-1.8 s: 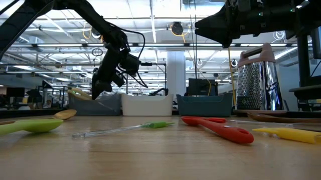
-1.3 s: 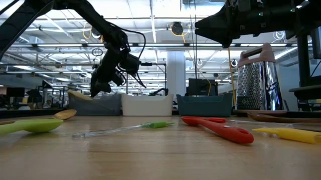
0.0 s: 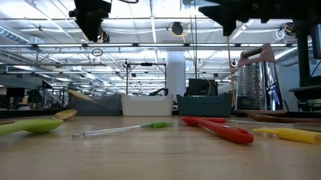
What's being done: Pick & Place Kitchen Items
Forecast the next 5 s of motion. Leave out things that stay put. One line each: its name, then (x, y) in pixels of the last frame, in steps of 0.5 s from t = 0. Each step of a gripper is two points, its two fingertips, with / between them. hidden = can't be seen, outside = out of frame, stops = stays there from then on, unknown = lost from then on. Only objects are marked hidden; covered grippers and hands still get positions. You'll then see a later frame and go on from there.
knife with cream handle: hidden hidden hidden hidden hidden hidden hidden hidden hidden (256, 91) (220, 78)
robot's left gripper: (93, 41)/(97, 42) (94, 38)/(98, 39) (96, 36)/(101, 38) (107, 33)/(112, 34) (116, 28)/(121, 29) (119, 27)/(124, 27) (119, 27)/(124, 27) (118, 28)/(122, 28) (116, 35)/(121, 36) (126, 45)/(128, 44) (133, 40)/(133, 36)
robot's right gripper: outside/(198, 8) outside (201, 3)/(201, 29) (275, 3)/(291, 37) outside outside outside outside outside (274, 93)/(277, 96) (225, 88)/(226, 91)

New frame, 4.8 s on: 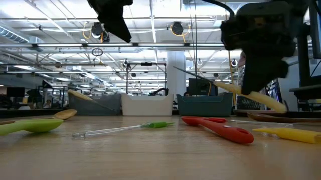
knife with cream handle: (233, 89) (200, 61) (168, 34) (153, 18) (150, 8) (149, 7) (150, 8) (150, 21) (145, 32) (129, 44) (104, 60)
robot's left gripper: (131, 42)/(131, 39) (135, 49)/(134, 45) (129, 31)/(127, 24) (127, 24)/(125, 15) (142, 24)/(141, 16) (154, 18)/(153, 9) (155, 18)/(155, 15) (155, 33)/(155, 30) (144, 52)/(145, 50) (119, 62)/(121, 61) (97, 70)/(98, 70)
robot's right gripper: (244, 92)/(246, 94) (204, 83)/(205, 85) (171, 56)/(171, 58) (151, 18)/(152, 20) (149, 10)/(150, 14) (148, 5)/(149, 9) (148, 7)/(149, 10) (150, 19)/(152, 24) (155, 37)/(158, 42) stops

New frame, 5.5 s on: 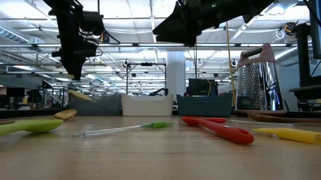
knife with cream handle: (91, 100) (91, 100) (91, 100) (91, 101) (95, 101) (98, 102) stops
knife with cream handle: (78, 75) (80, 87) (89, 97) (90, 98) (94, 96) (98, 94) (98, 95) (98, 96) (98, 101) stops
robot's left gripper: (77, 81)/(79, 82) (67, 88)/(69, 89) (70, 91)/(69, 92) (72, 89)/(71, 91) (82, 90)/(81, 92) (88, 88)/(86, 91) (87, 89)/(85, 91) (89, 89)/(85, 92) (93, 84)/(88, 90) (99, 73)/(99, 78) (94, 60)/(99, 59)
robot's right gripper: (155, 34)/(158, 40) (154, 32)/(156, 37) (154, 33)/(157, 37) (154, 33)/(157, 37) (155, 34)/(157, 38) (155, 34)/(157, 39) (155, 34)/(157, 39) (155, 34)/(157, 39) (155, 34)/(157, 39) (157, 38)/(159, 43) (158, 42)/(160, 46)

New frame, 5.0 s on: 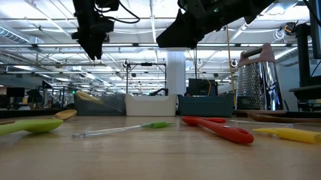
light wooden spoon: (35, 120) (35, 120) (35, 120) (35, 120) (35, 120) (35, 120) (35, 120) (36, 120) (37, 120) (37, 120) (56, 99)
robot's left gripper: (94, 60)/(99, 59) (82, 56)/(88, 55) (64, 68)/(69, 66) (38, 89)/(45, 89) (31, 102)/(38, 102) (39, 101)/(47, 100) (36, 106)/(43, 107) (28, 119)/(34, 123) (30, 121)/(31, 122) (30, 120)/(30, 120) (70, 99)/(70, 99)

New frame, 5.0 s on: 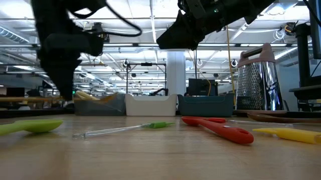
light wooden spoon: (56, 99) (91, 73) (114, 64) (129, 58) (138, 74) (147, 89) (149, 96) (148, 100) (147, 102) stops
robot's left gripper: (70, 99)/(70, 99) (103, 74)/(103, 74) (120, 64)/(120, 64) (133, 59)/(133, 59) (144, 57)/(144, 57) (148, 86)/(148, 86) (147, 96)/(147, 96) (146, 98)/(145, 98) (145, 98)/(145, 99) (143, 100)/(143, 100) (143, 99)/(143, 100)
robot's right gripper: (159, 43)/(161, 47) (165, 55)/(167, 58) (173, 66)/(175, 69) (183, 82)/(186, 85) (197, 95)/(199, 99) stops

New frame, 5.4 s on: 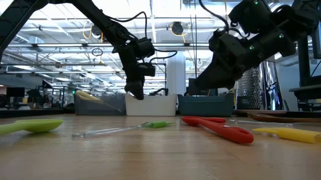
red silicone spoon: (218, 129) (218, 129) (218, 129) (218, 129) (218, 129) (218, 129) (217, 128) (214, 127) (212, 126) (206, 111) (202, 95)
green brush with clear handle: (123, 129) (123, 129) (123, 129) (123, 129) (123, 129) (123, 129) (123, 129) (124, 129) (124, 129) (121, 130) (117, 132)
yellow silicone brush: (297, 135) (297, 135) (297, 135) (297, 135) (297, 135) (297, 135) (297, 135) (297, 135) (297, 135) (289, 138) (281, 141)
robot's left gripper: (144, 98)/(143, 100) (145, 94)/(144, 97) (157, 90)/(158, 92) (146, 80)/(146, 79) (124, 33)/(123, 28) (109, 22)/(110, 21) (105, 30)/(106, 29) (101, 41)/(100, 41) stops
robot's right gripper: (195, 83)/(197, 87) (226, 86)/(228, 91) (245, 86)/(245, 93) (244, 77)/(243, 84) (201, 38)/(200, 49) outside (182, 83)/(189, 93) (207, 116)/(216, 120) (198, 135)/(206, 135) (197, 129)/(198, 129) (175, 78)/(176, 78)

